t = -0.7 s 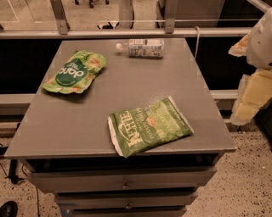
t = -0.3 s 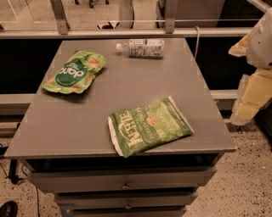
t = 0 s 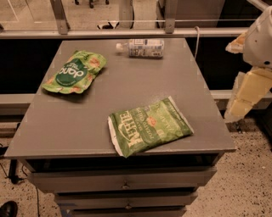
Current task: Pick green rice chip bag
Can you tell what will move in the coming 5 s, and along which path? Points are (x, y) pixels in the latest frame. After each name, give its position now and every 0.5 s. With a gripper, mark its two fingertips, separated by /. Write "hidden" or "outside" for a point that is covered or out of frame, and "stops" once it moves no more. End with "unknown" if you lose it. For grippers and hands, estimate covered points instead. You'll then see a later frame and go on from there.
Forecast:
robot gripper: (228, 119)/(226, 49) (198, 99)/(204, 38) (174, 88)/(182, 32) (153, 82)/(161, 30) (147, 78)/(156, 27) (118, 77)/(127, 29) (93, 76)/(102, 30) (86, 75)/(95, 33) (86, 78)/(94, 39) (88, 80)/(95, 46) (87, 77)/(93, 52)

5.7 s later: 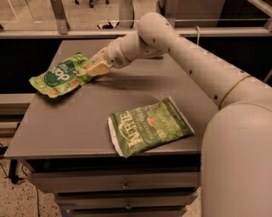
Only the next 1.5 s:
green rice chip bag: (64, 76) (66, 70) (69, 63) (70, 59)
robot gripper: (87, 72)/(90, 61) (89, 63)/(92, 55) (91, 55)/(93, 48) (92, 49)/(95, 43)

